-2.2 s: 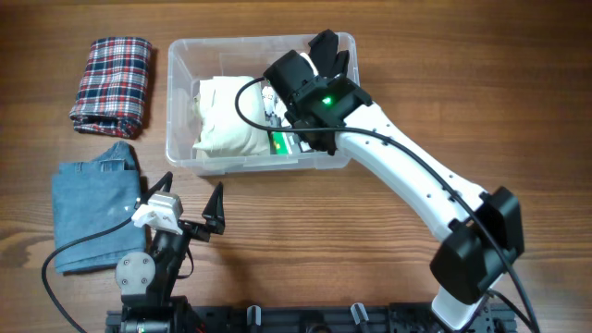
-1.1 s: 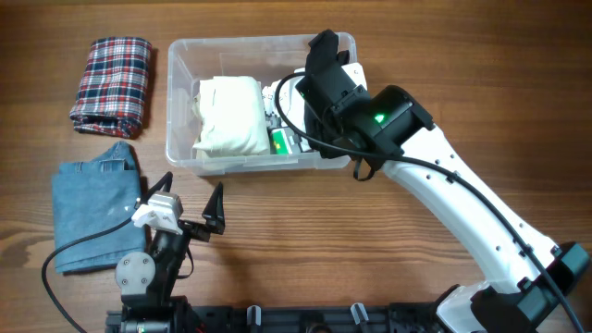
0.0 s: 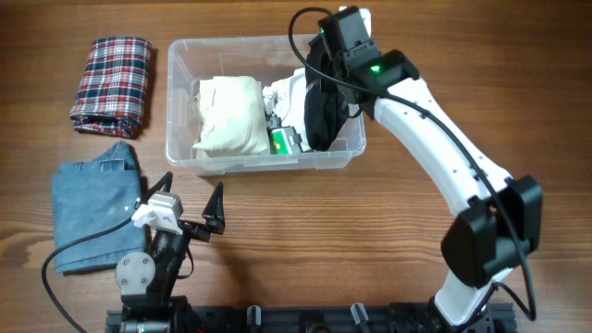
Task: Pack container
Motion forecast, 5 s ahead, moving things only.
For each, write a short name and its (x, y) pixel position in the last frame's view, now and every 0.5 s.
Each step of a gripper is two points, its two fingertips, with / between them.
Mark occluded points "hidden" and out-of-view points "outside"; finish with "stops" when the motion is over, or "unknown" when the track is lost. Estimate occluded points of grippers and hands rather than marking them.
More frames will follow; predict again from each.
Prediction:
black rolled garment: (325, 93) (317, 93) (310, 94) (302, 96) (288, 102) (286, 101) (286, 102) (287, 105) stops
robot's right gripper: (343, 66)/(343, 66) (340, 75)/(341, 75) (328, 80)/(329, 80) (299, 90)/(299, 90) (275, 113)/(275, 113) (275, 51)/(278, 50) (268, 75)/(269, 75) (268, 83)/(268, 83) (277, 82)/(277, 82) (278, 86)/(280, 86) (373, 17)/(414, 27)

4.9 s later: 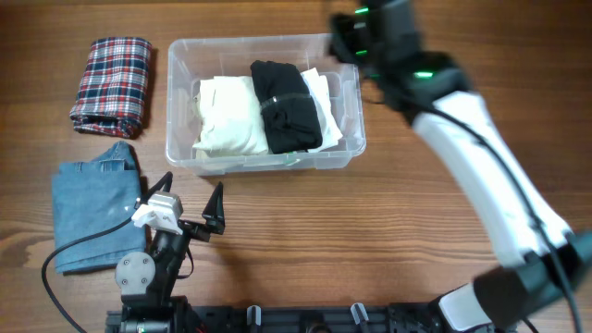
robot's left gripper: (172, 173)/(219, 183) (172, 173)/(218, 183) (172, 173)/(218, 183) (172, 173)/(219, 183) (154, 169)/(205, 174) (136, 140)/(188, 135) (86, 162)/(131, 138) (43, 222)/(67, 177) (60, 251)/(72, 205) (82, 251)/(90, 205) (96, 239)/(97, 194)
robot's right gripper: (346, 21)/(385, 27) (504, 52)/(541, 89) (521, 70)/(549, 110) (523, 64)/(550, 105) stops

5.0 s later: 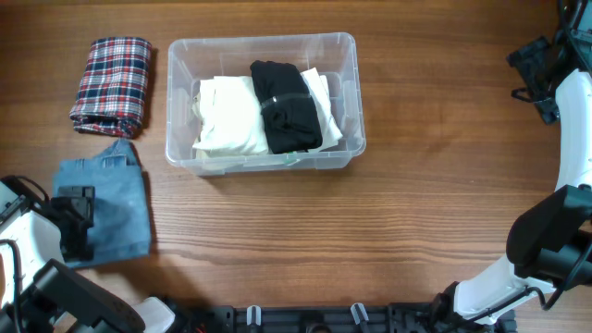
folded plaid cloth: (112, 86) (113, 80) (114, 78) (114, 78) (114, 78) (114, 78) (114, 78) (114, 77) (116, 76) (118, 74) (120, 72)
folded blue jeans: (102, 206) (119, 187) stops
robot's left gripper: (94, 241)/(96, 197) (122, 203)/(117, 162) (104, 186)/(110, 150) (74, 129)/(105, 97) (76, 104)/(119, 81) (67, 83)/(110, 62) (66, 67)/(106, 48) (63, 95)/(100, 75) (96, 108)/(127, 87) (79, 81)/(112, 62) (57, 65)/(89, 49)

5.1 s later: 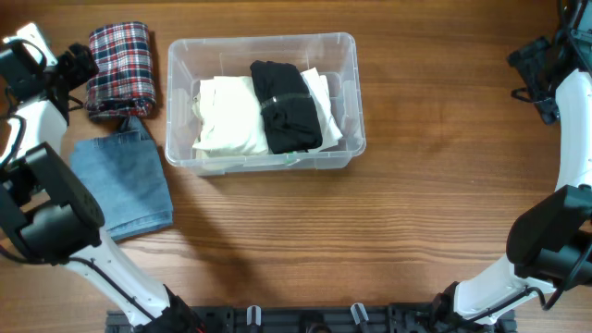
folded plaid cloth: (120, 71) (121, 71) (124, 71) (127, 73) (129, 74) (124, 72) (114, 65) (103, 59) (120, 50) (191, 46) (294, 68)
robot's left gripper: (58, 68)/(92, 51) (75, 88)/(108, 69) (102, 99)/(133, 80) (90, 85)/(120, 67) (85, 83)/(115, 65) (101, 90)/(129, 72) (122, 85)/(124, 84) (122, 86)/(124, 84) (58, 18)/(60, 16) (186, 41)/(188, 39) (279, 66)/(282, 63)

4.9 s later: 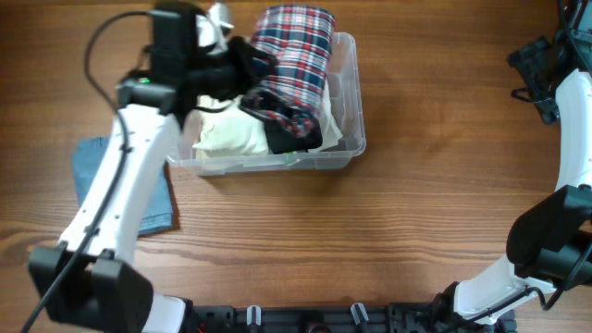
folded plaid cloth: (290, 68) (310, 68) (316, 74) (321, 88) (321, 96) stops
robot's left gripper: (271, 64)/(274, 62) (298, 66)/(301, 64) (301, 77)/(304, 74) (309, 96)/(313, 93) (293, 108)/(324, 85) (290, 84)/(332, 75) (307, 61)/(326, 62) (322, 89)/(328, 90) (304, 120)/(309, 120) (313, 91)/(319, 91) (322, 103)/(328, 103)

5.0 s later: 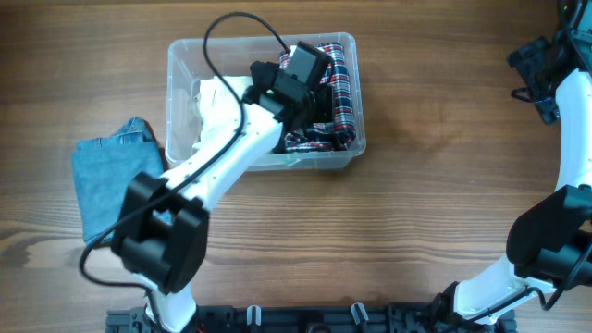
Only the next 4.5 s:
robot's left gripper: (322, 103)/(328, 103) (330, 94)/(336, 94) (334, 102)/(341, 103) (324, 116)/(331, 116) (319, 107)/(337, 110) (314, 75)/(328, 76) (286, 78)/(320, 80) (202, 80)/(258, 76) (56, 164)/(99, 129) (62, 200)/(96, 162)

